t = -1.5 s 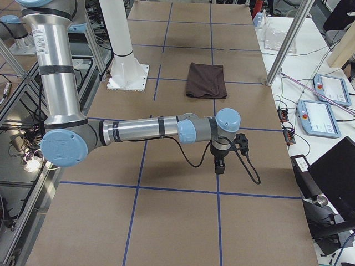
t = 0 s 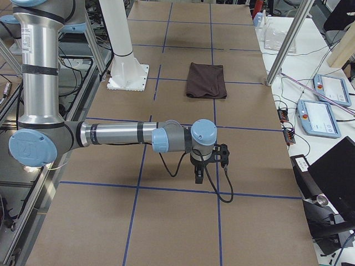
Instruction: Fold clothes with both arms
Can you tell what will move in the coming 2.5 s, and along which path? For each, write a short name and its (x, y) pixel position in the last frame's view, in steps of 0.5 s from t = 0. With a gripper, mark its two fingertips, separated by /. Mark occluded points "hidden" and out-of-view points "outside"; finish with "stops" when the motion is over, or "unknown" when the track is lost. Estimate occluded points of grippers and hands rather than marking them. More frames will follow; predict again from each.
robot's right gripper: (198, 161)/(198, 180) (193, 174)/(193, 194) stops

